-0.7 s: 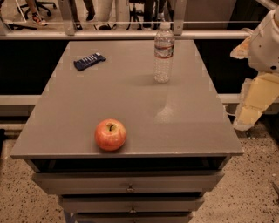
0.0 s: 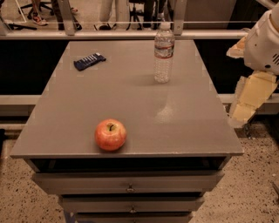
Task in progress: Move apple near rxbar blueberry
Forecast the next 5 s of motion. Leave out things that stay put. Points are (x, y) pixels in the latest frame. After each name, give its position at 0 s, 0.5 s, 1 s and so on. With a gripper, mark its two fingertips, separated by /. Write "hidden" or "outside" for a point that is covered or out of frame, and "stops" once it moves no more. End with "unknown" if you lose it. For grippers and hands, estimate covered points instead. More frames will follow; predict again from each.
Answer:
red apple: (111, 135) (111, 135) (111, 135) (111, 135) (111, 135) (111, 135) (111, 135) (111, 133) (113, 129) (121, 109) (109, 94)
robot gripper with yellow fingers: (234, 125)/(228, 54) (196, 128)/(191, 60) (158, 132)/(153, 67) (127, 140)/(123, 76) (110, 153)/(107, 87) (106, 161)/(105, 95) (108, 164)/(107, 102) (106, 150)/(105, 118) (108, 146)/(107, 115) (116, 126)/(115, 95) (104, 109)/(103, 81)

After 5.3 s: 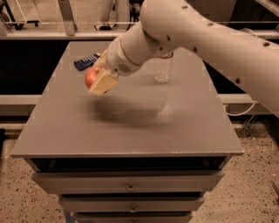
red apple: (98, 80) (91, 68) (91, 63) (91, 63) (92, 64) (92, 63) stops
robot gripper with yellow fingers: (94, 93)/(93, 68) (87, 80)/(87, 57) (86, 74)/(87, 53) (85, 72)/(87, 53) (86, 73)/(88, 54) (86, 74)/(90, 51) (84, 78)/(92, 42) (87, 79)/(95, 40) (94, 78)/(103, 35) (107, 82)/(118, 27) (118, 93)/(129, 30)

